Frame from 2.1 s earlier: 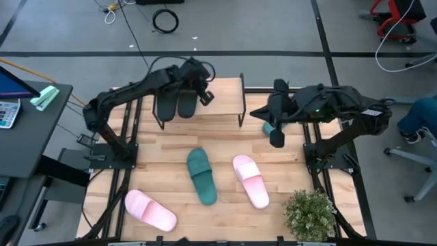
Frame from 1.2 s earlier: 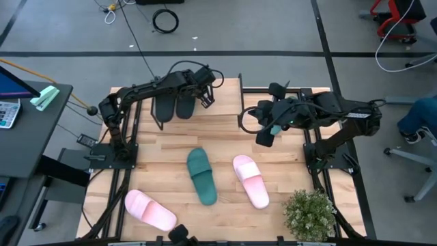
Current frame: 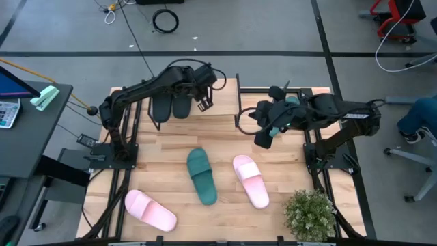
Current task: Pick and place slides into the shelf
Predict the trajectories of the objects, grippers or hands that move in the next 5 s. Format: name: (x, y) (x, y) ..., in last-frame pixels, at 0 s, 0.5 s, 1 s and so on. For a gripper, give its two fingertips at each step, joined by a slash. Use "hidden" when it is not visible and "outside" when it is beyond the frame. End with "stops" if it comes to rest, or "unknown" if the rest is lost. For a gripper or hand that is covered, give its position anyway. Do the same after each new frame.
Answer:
green slide sandal: (202, 176) (202, 176) (202, 176) (202, 176) (202, 176) (201, 175) (202, 181) (213, 165) (215, 125) (209, 89) (208, 92)
robot's left gripper: (201, 90)/(204, 93) (196, 138)/(197, 143) (200, 174)/(201, 181) (203, 169)/(207, 177) (199, 172)/(203, 179) (191, 167)/(194, 174) (194, 169)/(194, 169) (210, 152)/(210, 153) (211, 103)/(211, 104) (196, 76)/(196, 77) (193, 75)/(194, 76)
robot's right gripper: (249, 117)/(249, 116) (252, 136)/(253, 134) stops

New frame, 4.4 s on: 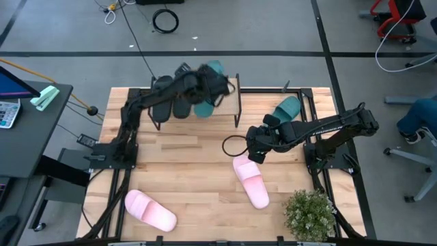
green slide sandal: (210, 89) (208, 92) (207, 95) (209, 99) (214, 103) stops
robot's left gripper: (198, 78)/(198, 78) (192, 74)/(193, 74) (196, 80)/(197, 81) (200, 90)/(204, 94) (205, 97)/(209, 103) (204, 97)/(208, 102) (198, 100)/(198, 101) (190, 98)/(190, 98) stops
robot's right gripper: (253, 139)/(255, 134) (253, 139)/(255, 134) (253, 139)/(255, 134) (253, 139)/(255, 134) (253, 139)/(255, 134) (246, 134)/(247, 130) (234, 111)/(234, 111) (230, 115)/(230, 115) (221, 112)/(221, 112) (222, 104)/(222, 104) (230, 115)/(230, 115)

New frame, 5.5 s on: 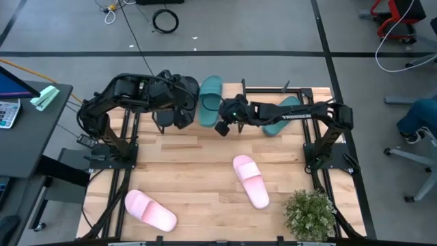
green slide sandal: (210, 101) (209, 100) (209, 100) (209, 100) (207, 100) (204, 99) (201, 99) stops
wooden shoe shelf: (200, 103) (200, 103) (200, 103) (200, 103) (198, 103) (195, 102) (192, 102) stops
black slide sandal: (167, 103) (167, 103) (167, 103) (167, 103) (165, 103) (162, 103) (158, 103) stops
black slide sandal: (188, 100) (188, 100) (188, 100) (188, 100) (186, 100) (182, 99) (179, 99) stops
robot's right gripper: (219, 113)/(219, 113) (221, 111)/(221, 111) (229, 91)/(229, 91) (226, 90)/(226, 90) (215, 89)/(215, 89) (215, 86)/(215, 86) (244, 98)/(244, 98) (264, 125)/(264, 125) (277, 123)/(278, 119) (277, 118)/(282, 113) (286, 114)/(291, 110)

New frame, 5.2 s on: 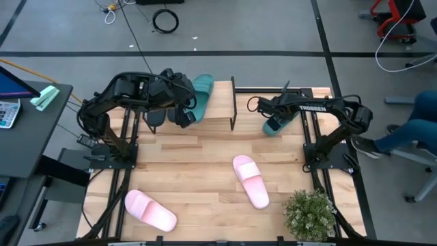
green slide sandal: (282, 115) (282, 115) (282, 115) (282, 115) (265, 121) (247, 126) (231, 112) (223, 98) (221, 94) (219, 93) (222, 96)
robot's right gripper: (286, 115)/(291, 111) (283, 112)/(288, 107) (288, 112)/(293, 107) (286, 110)/(287, 110) (273, 119)/(274, 118) (254, 118)/(254, 117) (230, 101)/(231, 100) (228, 86)/(228, 86) (220, 84)/(221, 83) (218, 82)/(219, 80) (223, 87)/(223, 86)

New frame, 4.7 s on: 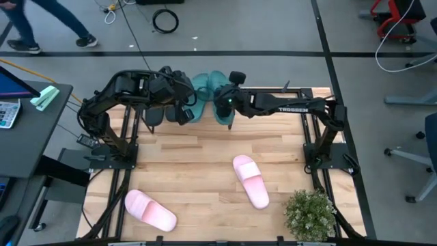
robot's left gripper: (191, 93)/(191, 95) (191, 94)/(191, 95) (191, 94)/(191, 94) (189, 93)/(189, 93) (193, 80)/(193, 80) (204, 77)/(204, 77) (212, 83)/(212, 83) (214, 83)/(214, 83) (211, 81)/(211, 82) (213, 78)/(213, 78) (213, 82)/(213, 82)
robot's right gripper: (222, 87)/(222, 86) (221, 88)/(222, 85) (219, 92)/(222, 84) (224, 106)/(227, 97) (236, 108)/(236, 108) (238, 105)/(238, 105) stops

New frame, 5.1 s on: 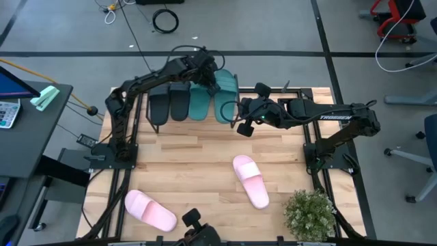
robot's left gripper: (213, 82)/(213, 82) (216, 77)/(216, 77) (214, 83)/(214, 83) (215, 76)/(215, 76) (219, 80)/(219, 80) (219, 85)/(219, 85) (218, 89)/(218, 89) (219, 92)/(219, 92) (219, 93)/(219, 93) (211, 68)/(211, 69) (211, 57)/(212, 59)
robot's right gripper: (238, 105)/(238, 105) (238, 105)/(238, 105) (238, 105)/(238, 105) (238, 105)/(239, 105) (239, 106)/(239, 105) (240, 106)/(240, 106) (240, 106)/(240, 106) (241, 107)/(241, 107) (242, 106)/(242, 106) (231, 91)/(231, 91) (224, 83)/(224, 83)

